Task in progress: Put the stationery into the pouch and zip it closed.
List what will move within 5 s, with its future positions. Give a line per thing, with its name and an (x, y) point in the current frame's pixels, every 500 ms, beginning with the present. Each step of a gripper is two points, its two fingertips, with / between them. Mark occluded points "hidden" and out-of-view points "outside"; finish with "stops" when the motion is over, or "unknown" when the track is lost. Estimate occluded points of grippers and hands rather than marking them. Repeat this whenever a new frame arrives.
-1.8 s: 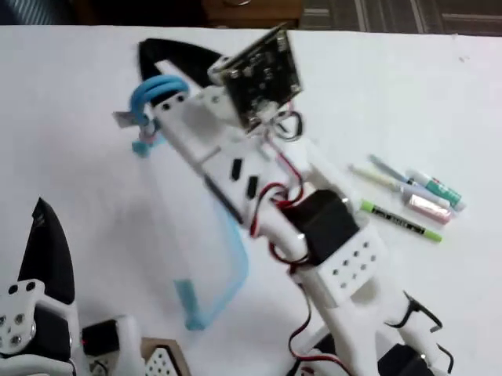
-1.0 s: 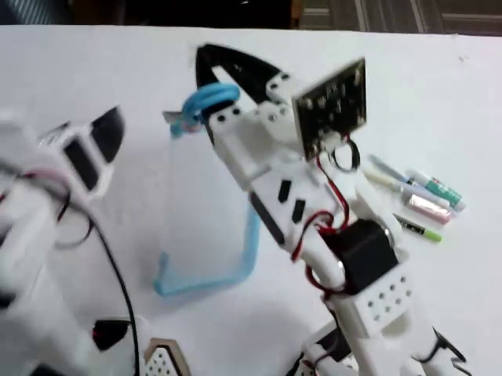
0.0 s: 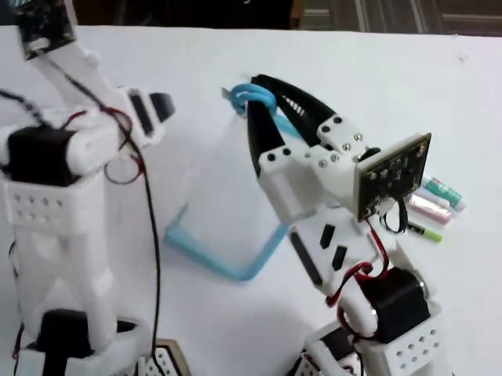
translucent blue zipper pouch: (239, 192) (229, 194) (196, 221) (190, 243) (192, 262) (200, 252) (209, 266) (271, 233) (316, 258) (309, 212) (312, 159)
left gripper: (171, 99)/(149, 99) (92, 114)/(49, 126) (79, 147)/(35, 163) (104, 156)/(67, 166) (133, 158)/(106, 161) (184, 157)/(157, 157) (180, 163)/(161, 161) (176, 133)/(157, 132) (170, 124)/(148, 124) (156, 120)/(135, 121) (141, 117)/(122, 119)
right gripper: (250, 81)/(257, 76) (221, 143)/(228, 137) (219, 190)/(227, 185) (260, 200)/(268, 195) (310, 201)/(317, 196) (315, 200)/(324, 194) (315, 200)/(324, 194) (316, 199)/(324, 194) (332, 166)/(339, 163) (351, 121)/(359, 117) outside

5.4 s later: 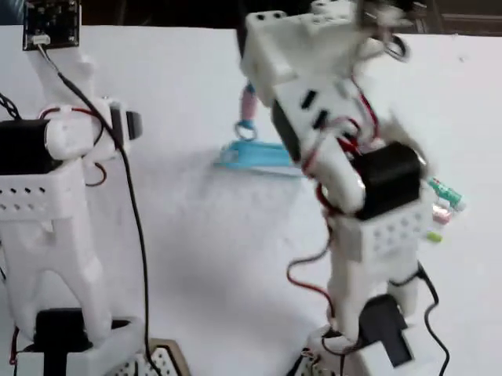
translucent blue zipper pouch: (268, 164) (253, 171) (254, 166) (254, 164) (255, 164) (256, 164) (252, 162) (238, 137) (222, 117) (193, 110) (191, 112)
left gripper: (141, 117)/(122, 119) (141, 117)/(122, 119) (172, 151)/(133, 145) (193, 158)/(156, 148) (204, 153)/(173, 141) (211, 158)/(182, 142) (209, 154)/(200, 145) (199, 136)/(196, 131) (180, 122)/(178, 116) (152, 116)/(149, 108) (150, 115)/(147, 107)

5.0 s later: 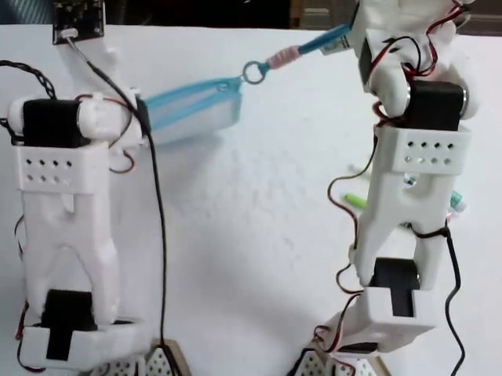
translucent blue zipper pouch: (191, 112) (189, 110) (187, 118) (183, 123) (179, 123) stops
green and black marker: (394, 218) (394, 218) (394, 218) hidden (394, 218) (394, 218) (394, 218) (394, 218) (394, 218) (402, 172) (307, 119)
left gripper: (150, 115)/(147, 107) (146, 117)/(143, 109) (145, 119)/(142, 111) (141, 119)/(138, 111) (140, 116)/(136, 108) stops
right gripper: outside outside (366, 40)/(395, 19) (332, 105)/(368, 75) (323, 262)/(357, 231) (378, 218)/(408, 188) (378, 219)/(403, 191) (380, 221)/(396, 198) (382, 218)/(390, 207) (378, 164)/(387, 155) (315, 83)/(333, 83)

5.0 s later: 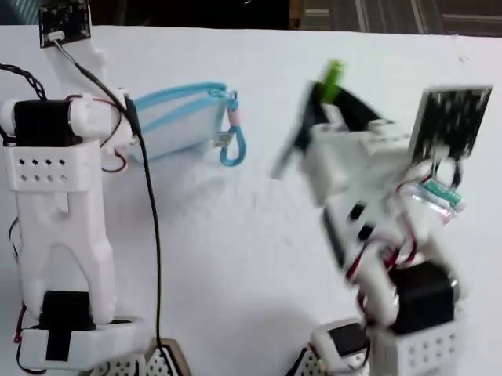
green and black marker: (307, 119) (174, 63) (175, 85) hidden hidden hidden hidden hidden hidden hidden hidden
cream and lavender pen: (399, 186) (399, 186) (399, 186) (399, 186) (399, 186) (399, 186) (399, 186) (399, 187) (390, 178) (354, 128) (317, 79)
light blue pen: (409, 183) (409, 183) (409, 183) (409, 183) (409, 183) hidden hidden hidden hidden hidden (309, 59)
pink eraser: (428, 209) (428, 209) (428, 209) (428, 209) (428, 209) (428, 209) (428, 209) hidden (423, 216) (422, 221) (420, 226)
right gripper: (315, 83)/(333, 83) (173, 38)/(196, 33) (168, 69)/(186, 62) (167, 87)/(197, 67) (204, 107)/(248, 75) (297, 141)/(337, 114) (374, 174)/(408, 149) (385, 195)/(408, 168) (382, 180)/(395, 162) (344, 114)/(364, 104) (307, 48)/(332, 46)

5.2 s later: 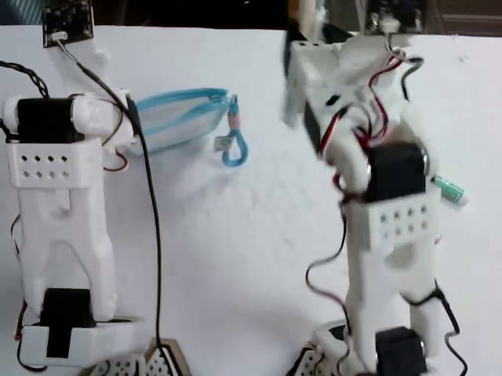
cream and lavender pen: (302, 59) (251, 41) (304, 121) (249, 65) (191, 56) (184, 61) hidden hidden hidden hidden hidden
light blue pen: (309, 59) (256, 43) (309, 127) (255, 69) (200, 59) (193, 64) hidden hidden hidden hidden hidden
right gripper: (292, 21)/(320, 23) (256, 0)/(282, 0) (300, 104)/(337, 103) (246, 44)/(280, 42) (185, 31)/(213, 28) (171, 48)/(206, 38) (157, 78)/(212, 52) (282, 49)/(337, 39) (396, 192)/(431, 164) (402, 235)/(431, 205) (409, 233)/(424, 213)

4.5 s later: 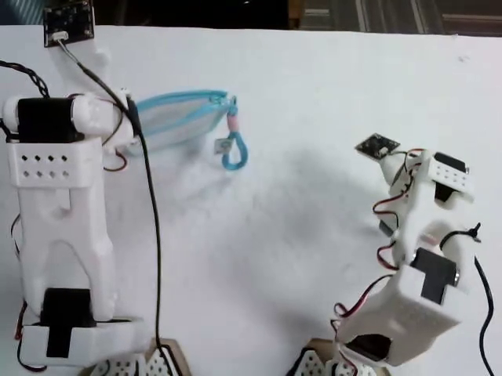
pink eraser: (420, 228) (421, 228) (428, 230) hidden (216, 69) (179, 94) (171, 97) hidden hidden hidden hidden
right gripper: (402, 235)/(431, 205) (409, 233)/(424, 213) (407, 211)/(419, 197) (339, 110)/(356, 103) (200, 57)/(220, 50) (165, 89)/(181, 78) (158, 92)/(173, 82) (175, 84)/(206, 65) (311, 99)/(355, 82) (402, 133)/(440, 118) (415, 164)/(442, 145)

